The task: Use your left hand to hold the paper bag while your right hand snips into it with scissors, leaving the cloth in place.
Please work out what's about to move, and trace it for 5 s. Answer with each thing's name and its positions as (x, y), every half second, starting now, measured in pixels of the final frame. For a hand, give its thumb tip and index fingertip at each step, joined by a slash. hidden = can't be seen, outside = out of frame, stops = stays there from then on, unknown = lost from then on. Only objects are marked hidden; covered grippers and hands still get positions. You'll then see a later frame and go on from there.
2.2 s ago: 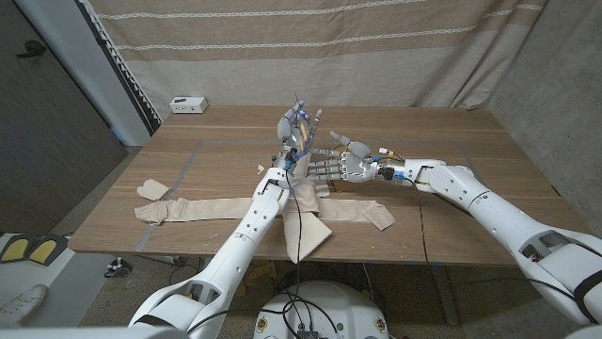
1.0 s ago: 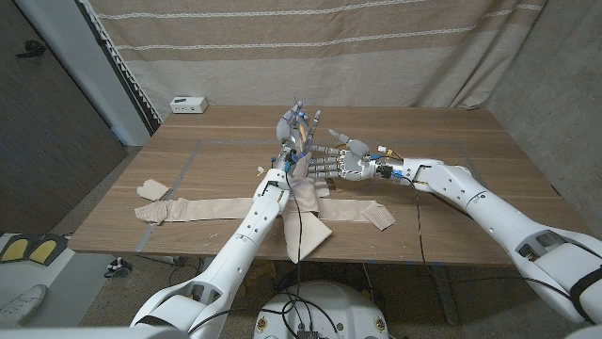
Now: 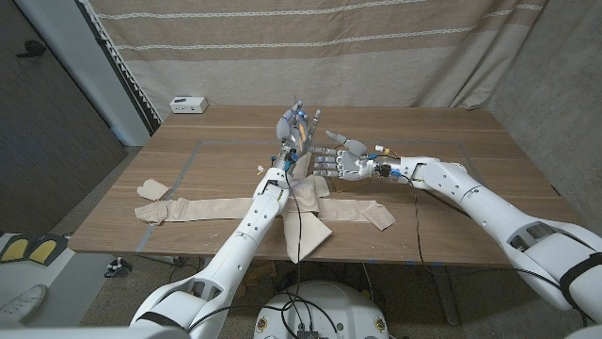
grey and orange scissors: (300, 129) (302, 130) (304, 131) (305, 131) (305, 131) (306, 132) (307, 131) (309, 131) stops
left hand: (300, 103)/(302, 111) (302, 103)/(304, 111) (304, 103)/(306, 111) (305, 103)/(307, 112) (307, 104)/(308, 112) (308, 104)/(309, 113) (311, 104)/(311, 113) (313, 104)/(312, 113) stops
right hand: (326, 132)/(309, 149) (326, 129)/(312, 148) (324, 129)/(313, 149) (320, 131)/(313, 150) (318, 134)/(313, 151) (316, 137)/(312, 152) stops

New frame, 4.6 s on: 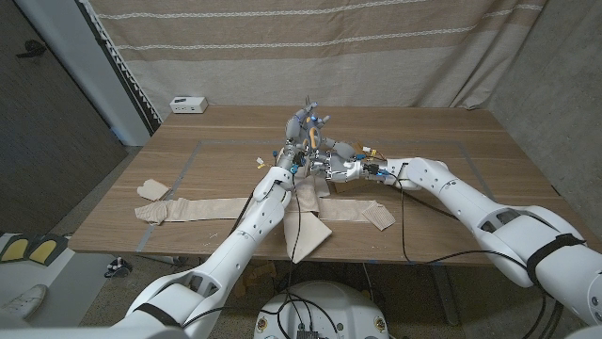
left hand: (315, 105)/(314, 113) (317, 105)/(315, 114) (317, 105)/(315, 114) (316, 105)/(315, 114) (313, 105)/(315, 112) (309, 104)/(313, 106) (304, 103)/(312, 100) (298, 103)/(310, 97) (295, 103)/(307, 99) (291, 106)/(304, 102) (288, 106)/(302, 104)

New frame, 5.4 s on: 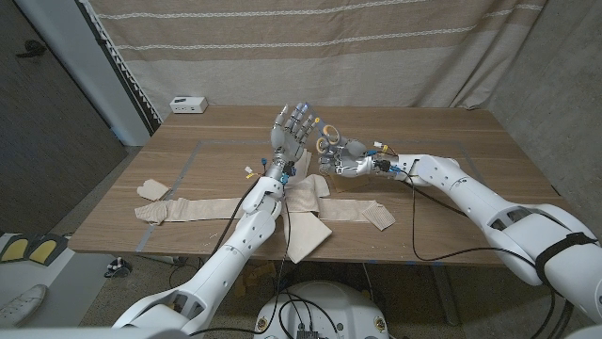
grey and orange scissors: (325, 132) (332, 129) (338, 124) (341, 122) (344, 121) (343, 118) stops
left hand: (287, 105)/(301, 104) (277, 105)/(291, 102) (273, 103)/(287, 100) (272, 103)/(287, 100) (271, 104)/(287, 101) (270, 105)/(286, 102) (268, 107)/(283, 104) stops
right hand: (332, 137)/(320, 153) (340, 135)/(325, 148) (345, 131)/(325, 145) (349, 129)/(325, 142) (352, 127)/(328, 140) (351, 127)/(327, 138) (348, 128)/(327, 139) (348, 129)/(327, 141) stops

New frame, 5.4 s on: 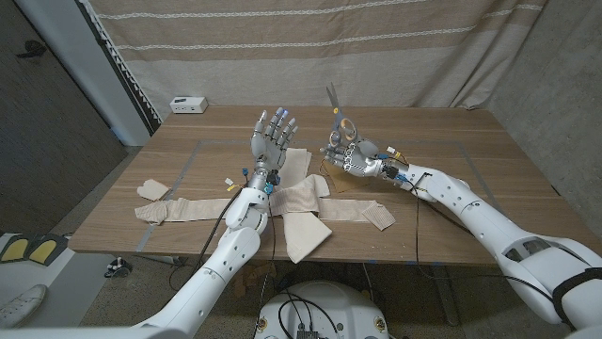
grey and orange scissors: (340, 118) (343, 117) (347, 117) (351, 117) (356, 118) (361, 117) (366, 117) (370, 115) stops
left hand: (265, 111)/(280, 108) (265, 110)/(280, 107) (265, 109)/(280, 106) (265, 107)/(279, 103) (265, 105)/(279, 101) (270, 99)/(281, 97) (276, 93)/(285, 91) (283, 97)/(293, 95) (291, 101)/(301, 99) (296, 105)/(305, 106) (299, 109)/(309, 110)
right hand: (349, 131)/(328, 145) (352, 129)/(328, 144) (355, 127)/(330, 144) (360, 127)/(333, 144) (364, 127)/(336, 143) (369, 126)/(341, 143) (374, 125)/(345, 143) (378, 125)/(348, 142) stops

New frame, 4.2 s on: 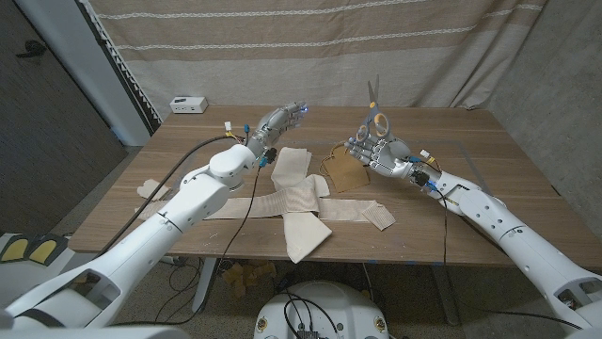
left hand: (294, 103)/(304, 102) (297, 107)/(306, 109) (300, 109)/(310, 110) (303, 108)/(315, 111) (309, 111)/(322, 115) (314, 113)/(327, 120) (320, 118)/(332, 126) (324, 122)/(335, 132) (328, 129)/(340, 140) (331, 137)/(344, 148) (333, 140)/(344, 153)

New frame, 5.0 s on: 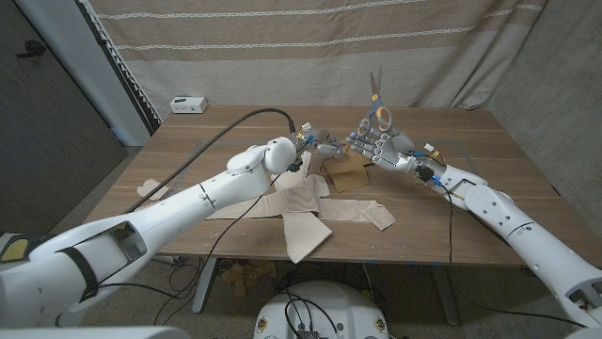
left hand: (333, 140)/(344, 153) (335, 144)/(349, 160) (336, 147)/(350, 164) (340, 150)/(353, 169) (342, 153)/(352, 173) (343, 157)/(351, 175) (343, 160)/(352, 178) (343, 162)/(352, 180) (344, 166)/(351, 181) (344, 169)/(351, 184) (346, 171)/(353, 186)

